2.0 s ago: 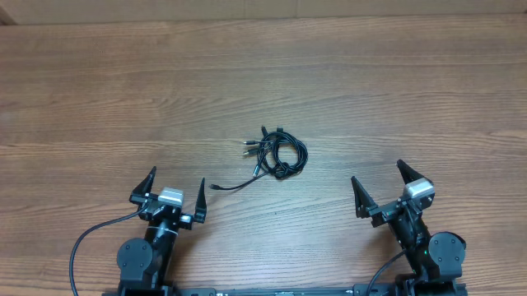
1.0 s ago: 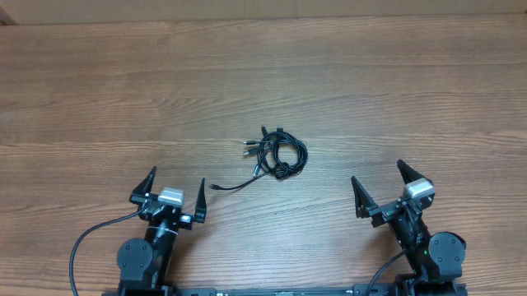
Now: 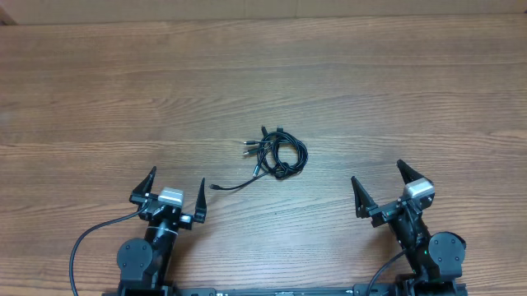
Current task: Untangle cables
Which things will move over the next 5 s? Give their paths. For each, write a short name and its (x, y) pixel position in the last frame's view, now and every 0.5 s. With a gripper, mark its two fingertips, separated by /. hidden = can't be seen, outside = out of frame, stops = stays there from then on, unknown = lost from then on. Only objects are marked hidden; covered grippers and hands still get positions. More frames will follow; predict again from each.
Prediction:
robot's left gripper: (157, 169)/(202, 179) (157, 169)/(202, 179) (157, 169)/(202, 179) (157, 169)/(202, 179) (157, 169)/(202, 179) (156, 171)/(199, 178) (144, 172)/(192, 178) (168, 142)/(211, 155) (204, 120)/(239, 142) (253, 107)/(277, 140) (265, 116)/(284, 147)

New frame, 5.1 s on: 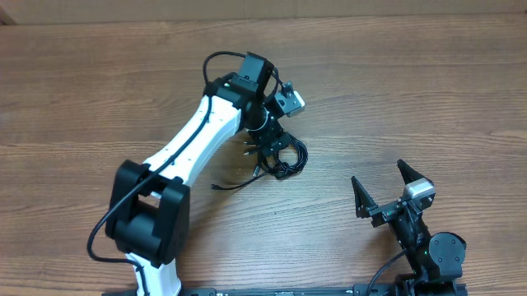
tangled black cable bundle: (278, 156) (278, 156) (278, 156) (278, 156) (278, 156) (278, 156) (281, 155) (281, 143) (273, 106) (260, 123) (277, 149)
robot's left gripper: (267, 115)/(286, 146) (276, 119)/(291, 150) (277, 117)/(292, 149) (277, 117)/(292, 149) (277, 119)/(291, 148) (276, 126)/(288, 152) (282, 137)/(283, 137) (272, 120)/(272, 120) (251, 93)/(251, 94) (231, 112)/(231, 112) (262, 134)/(262, 134)
robot's right gripper: (356, 176)/(397, 161) (356, 176)/(397, 161) (356, 176)/(397, 161) (356, 176)/(397, 161) (356, 176)/(397, 161) (356, 176)/(397, 161) (356, 176)/(397, 161) (356, 176)/(397, 161) (356, 176)/(397, 161) (356, 176)/(396, 161) (342, 196)/(375, 173)

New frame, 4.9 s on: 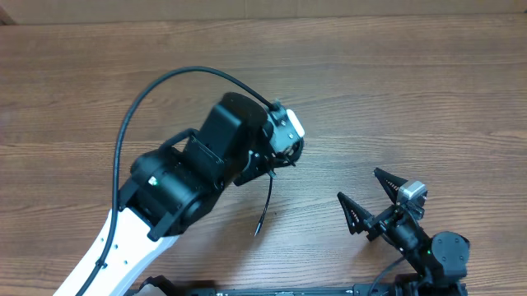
tangled black cable bundle: (273, 148) (293, 155) (310, 165) (323, 172) (332, 176) (341, 179) (363, 160) (377, 150) (381, 148) (375, 149) (371, 149)
robot's left gripper: (257, 131)/(257, 131) (269, 132)/(269, 133) (288, 144)/(288, 145) (304, 157)/(304, 157) (313, 167)/(313, 167) (327, 159)/(327, 160) (320, 135)/(337, 188) (328, 158)/(354, 168) (339, 172)/(374, 181) (333, 163)/(365, 171) (332, 160)/(355, 164)
robot's right gripper: (342, 192)/(374, 170) (346, 215)/(381, 183) (336, 201)/(364, 170) (332, 211)/(348, 175) (336, 198)/(345, 178) (340, 191)/(340, 190) (361, 166)/(362, 166) (376, 151)/(376, 151) (380, 149)/(380, 149) (372, 150)/(373, 150) (371, 151)/(371, 152)

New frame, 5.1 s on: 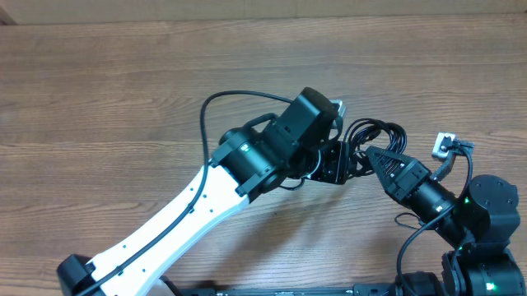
tangled black cable bundle: (371, 149) (371, 150) (379, 149) (379, 153) (377, 158) (377, 156) (376, 154) (374, 152) (376, 152) (382, 150) (387, 150)
robot's left gripper: (332, 161)/(353, 164) (346, 165)/(347, 165) (355, 154)/(355, 154) (360, 135)/(360, 135) (334, 151)/(352, 152) (350, 171)/(373, 177) (354, 170)/(364, 173) (352, 167)/(354, 168) (355, 163)/(355, 163) (360, 141)/(360, 141) (364, 132)/(364, 132)
robot's right gripper: (370, 151)/(371, 151) (368, 153)/(368, 153) (375, 157)/(376, 157) (378, 161)/(378, 161) (375, 160)/(375, 160) (375, 160)/(376, 160) (373, 158)/(373, 158) (370, 158)/(370, 158) (371, 157)/(371, 157) (379, 160)/(379, 160) (382, 160)/(382, 160)

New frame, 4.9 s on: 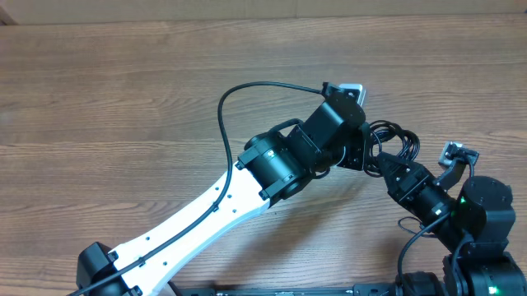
tangled black cable bundle: (387, 149) (387, 160) (387, 160) (388, 160) (389, 159) (391, 158) (390, 158) (389, 161) stops
robot's left gripper: (363, 135)/(363, 135) (361, 99)/(362, 99) (333, 134)/(364, 142) (353, 164)/(370, 170) (360, 176)/(379, 186) (361, 173)/(373, 178) (352, 146)/(369, 149) (360, 157)/(372, 162) (359, 165)/(367, 169) (366, 166)/(366, 166) (355, 138)/(355, 138)

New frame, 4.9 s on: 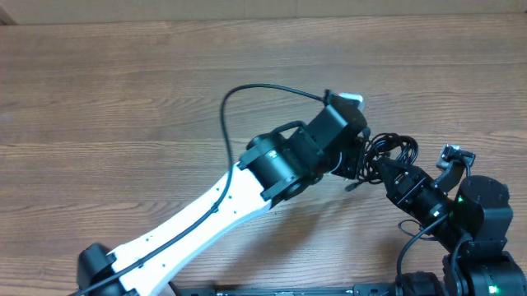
robot's left gripper: (353, 147)/(354, 147) (359, 132)/(360, 132) (320, 160)/(321, 160) (339, 189)/(339, 189) (347, 190)/(350, 190) (322, 162)/(361, 175) (326, 151)/(364, 168) (344, 160)/(374, 178) (356, 170)/(366, 176) (364, 171)/(364, 171) (368, 160)/(368, 160)

